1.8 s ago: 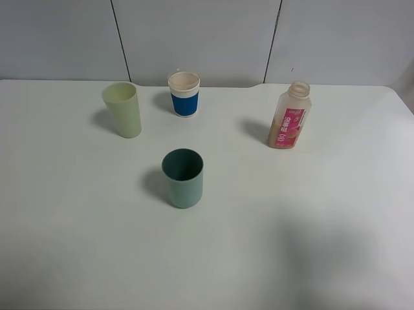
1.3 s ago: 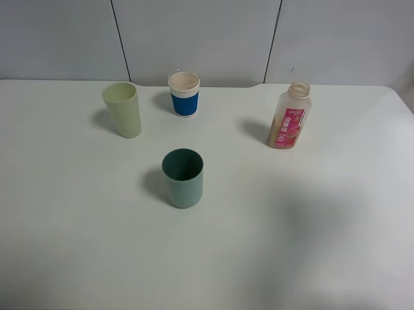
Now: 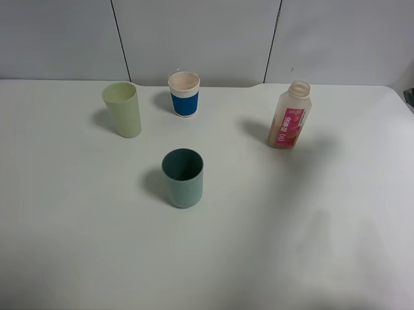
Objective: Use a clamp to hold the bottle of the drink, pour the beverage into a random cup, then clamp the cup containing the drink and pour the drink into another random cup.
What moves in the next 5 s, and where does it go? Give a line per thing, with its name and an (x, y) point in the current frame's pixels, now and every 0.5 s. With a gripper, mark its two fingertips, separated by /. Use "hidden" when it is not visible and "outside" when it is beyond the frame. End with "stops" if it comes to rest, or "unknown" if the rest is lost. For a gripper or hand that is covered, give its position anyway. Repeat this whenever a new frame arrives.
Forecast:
black robot gripper: (404, 92)/(413, 66) (372, 115)/(413, 87) (350, 125)/(392, 96) (331, 127)/(366, 99) (317, 122)/(347, 95) (311, 132)/(336, 104) (303, 147)/(319, 115) (307, 143)/(321, 113) (304, 142)/(316, 111) (299, 144)/(310, 111) (284, 148)/(297, 113)

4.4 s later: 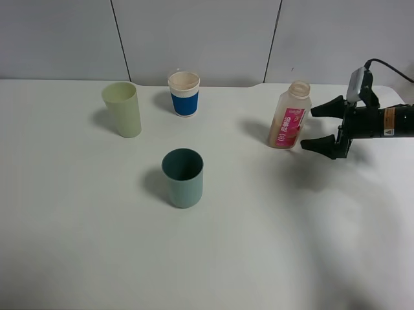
clear drink bottle with pink label: (290, 117) (290, 117) (290, 117) (290, 117) (290, 117) (288, 115) (287, 115) (287, 116) (288, 116) (288, 113) (288, 104)
black robot gripper: (301, 143)/(311, 111) (286, 148)/(298, 113) (277, 147)/(293, 112) (273, 148)/(291, 115) (270, 148)/(288, 116) (263, 149)/(281, 117) (261, 149)/(279, 116) (261, 144)/(279, 113) (262, 140)/(279, 110) (264, 134)/(278, 112) (267, 120)/(279, 102)

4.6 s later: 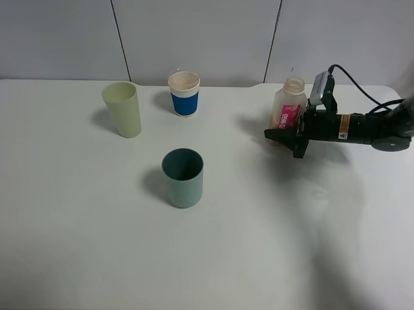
clear drink bottle with pink label: (288, 113) (288, 102) (289, 91) (279, 92) (278, 92) (279, 88) (276, 87) (273, 86) (264, 87) (249, 91) (234, 95)
black robot gripper: (265, 133)/(278, 113) (268, 117)/(279, 99) (272, 101)/(280, 86) (262, 102)/(271, 87) (262, 102)/(270, 87) (263, 99)/(271, 83) (260, 98)/(268, 82) (256, 98)/(264, 82) (248, 99)/(256, 83) (233, 104)/(241, 87) (219, 108)/(227, 91)

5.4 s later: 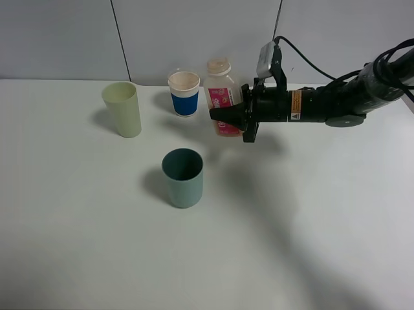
clear drink bottle with pink label: (224, 99) (215, 108) (214, 102) (219, 94) (210, 98) (206, 98) (208, 101) (210, 105) (213, 112) (216, 123) (215, 129)
black robot gripper: (210, 113)/(217, 96) (202, 124)/(208, 104) (202, 118)/(208, 98) (209, 111)/(215, 90) (203, 114)/(209, 93) (201, 115)/(207, 93) (204, 120)/(209, 96) (206, 124)/(212, 99) (210, 131)/(215, 105) (215, 141)/(219, 114) (216, 146)/(219, 119)

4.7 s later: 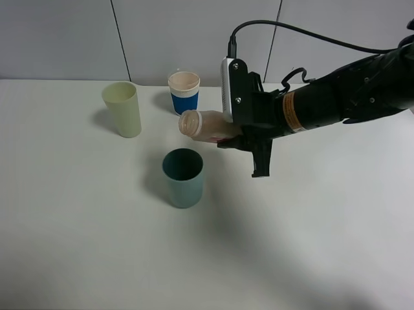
black robot gripper: (217, 145)/(221, 118) (215, 146)/(218, 120) (215, 147)/(217, 121) (220, 142)/(221, 116) (218, 143)/(218, 117) (218, 142)/(217, 116) (219, 141)/(217, 115) stops

